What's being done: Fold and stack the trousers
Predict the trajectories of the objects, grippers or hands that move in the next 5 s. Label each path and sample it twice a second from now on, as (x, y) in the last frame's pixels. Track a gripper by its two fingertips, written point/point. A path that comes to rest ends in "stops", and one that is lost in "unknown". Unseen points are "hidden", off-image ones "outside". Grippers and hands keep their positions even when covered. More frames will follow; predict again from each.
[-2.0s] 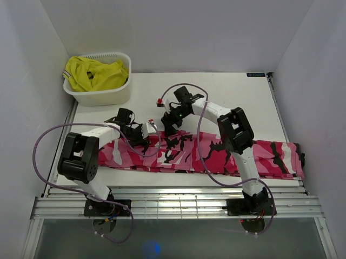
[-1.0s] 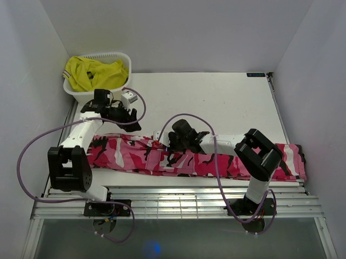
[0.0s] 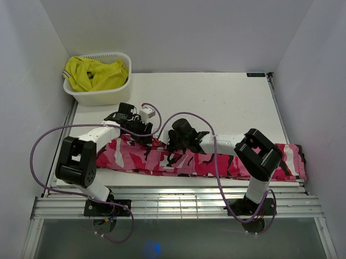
robot's left gripper: (146, 138)/(152, 142) (149, 141)/(149, 141) (148, 130)/(148, 130) (148, 121)/(148, 121) (127, 104)/(135, 106) (81, 141)/(91, 137) (85, 152)/(92, 147) (84, 152)/(91, 144) (80, 155)/(89, 144) (81, 153)/(89, 140) (92, 150)/(97, 136)
robot's right gripper: (169, 141)/(169, 141) (171, 146)/(174, 130) (174, 154)/(174, 153) (172, 160)/(172, 160) (172, 157)/(172, 157) (171, 145)/(172, 135) (129, 153)/(129, 141) (117, 159)/(117, 143) (113, 152)/(113, 152) (112, 148)/(112, 147) (111, 141)/(111, 141)

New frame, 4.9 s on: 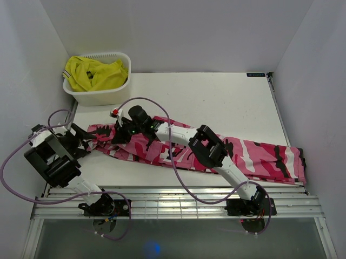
pink camouflage trousers: (195, 151) (195, 151) (195, 151) (194, 151) (193, 151) (192, 151) (183, 148) (171, 144) (169, 143) stops
robot's left gripper: (90, 151)/(96, 137) (95, 144)/(97, 130) (94, 122)/(94, 122) (94, 132)/(94, 132) (77, 129)/(88, 122) (98, 119)/(111, 118) (92, 139)/(103, 133) (77, 137)/(91, 132) (87, 133)/(99, 128) (83, 136)/(98, 131) (83, 136)/(97, 132)
robot's right gripper: (111, 142)/(111, 142) (111, 139)/(111, 138) (112, 143)/(114, 136) (129, 153)/(133, 146) (156, 133)/(161, 123) (205, 146)/(214, 137) (214, 148)/(223, 141) (210, 129)/(219, 122) (246, 152)/(256, 150) (272, 144)/(287, 144) (270, 151)/(280, 153)

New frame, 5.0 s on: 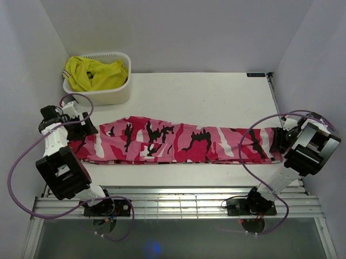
pink camouflage trousers: (169, 143) (174, 142) (172, 142) (158, 141) (154, 142) (151, 142) stops
robot's left gripper: (83, 136)/(97, 132) (83, 137)/(97, 133) (86, 142)/(100, 138) (89, 148)/(103, 143) (89, 151)/(103, 146) (89, 152)/(103, 147) (89, 152)/(102, 147) (88, 152)/(102, 147) (93, 137)/(106, 135) (151, 129)/(157, 131) (161, 150)/(165, 149)
robot's right gripper: (270, 151)/(279, 153) (281, 147)/(281, 147) (263, 127)/(263, 127) (212, 119)/(212, 119) (191, 128)/(191, 128) (178, 134)/(178, 133) (173, 138)/(173, 138) (165, 140)/(167, 139) (167, 135)/(172, 132) (201, 156)/(202, 155) (207, 164)/(208, 163)

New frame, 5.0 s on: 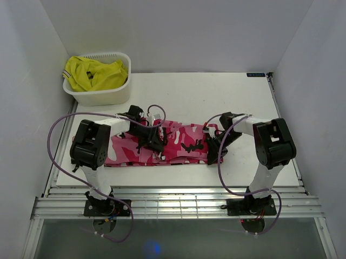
robot's left gripper: (160, 151)/(163, 150) (166, 121)/(173, 124) (198, 130)/(205, 130) (207, 119)/(213, 121) (213, 128)/(214, 128) (213, 129)/(214, 130) (213, 129)/(213, 129) (209, 122)/(213, 123) (184, 105)/(191, 107) (163, 146)/(166, 146) (151, 145)/(156, 144)
robot's right gripper: (208, 164)/(209, 163) (226, 155)/(230, 149) (222, 161)/(226, 152) (222, 165)/(225, 157) (221, 162)/(226, 152) (220, 161)/(223, 154) (221, 159)/(221, 159) (226, 176)/(228, 164) (225, 138)/(233, 133) (218, 139)/(226, 140) (214, 140)/(219, 143)

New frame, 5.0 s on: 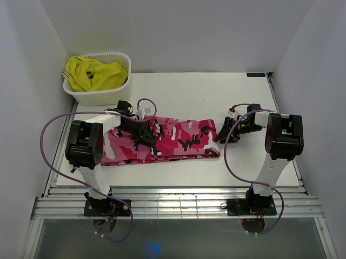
pink camouflage trousers: (148, 141) (149, 141) (163, 139) (191, 136) (186, 135) (176, 135) (170, 136) (165, 136) (161, 136) (158, 136) (156, 137)
robot's left gripper: (151, 145)/(156, 144) (152, 148)/(154, 147) (146, 137)/(155, 136) (112, 140)/(122, 138) (122, 146)/(123, 145) (127, 144)/(127, 144) (130, 145)/(130, 145) (130, 146)/(130, 146) (130, 146)/(130, 146) (131, 146)/(131, 146) (115, 146)/(121, 142)
robot's right gripper: (215, 140)/(220, 142) (210, 142)/(213, 145) (228, 140)/(228, 140) (259, 129)/(259, 129) (238, 117)/(238, 117) (194, 117)/(194, 117) (163, 125)/(163, 125) (148, 127)/(148, 127) (134, 127)/(134, 127) (127, 133)/(127, 133) (124, 136)/(126, 135)

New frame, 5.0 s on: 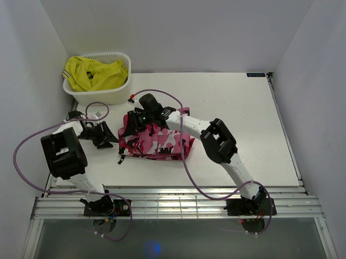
robot's left gripper: (113, 146)/(119, 141) (99, 134)/(105, 131) (131, 121)/(135, 121) (129, 149)/(130, 148) (122, 136)/(130, 134) (129, 123)/(134, 120) (124, 125)/(130, 120) (126, 137)/(131, 136) (128, 155)/(133, 151) (120, 116)/(128, 118) (134, 138)/(137, 132)
robot's right gripper: (124, 135)/(126, 135) (122, 130)/(130, 124) (172, 116)/(176, 111) (181, 158)/(183, 157) (180, 146)/(185, 141) (180, 124)/(186, 120) (186, 125)/(192, 121) (180, 154)/(183, 149) (182, 158)/(186, 157) (183, 118)/(189, 108) (179, 129)/(185, 129)

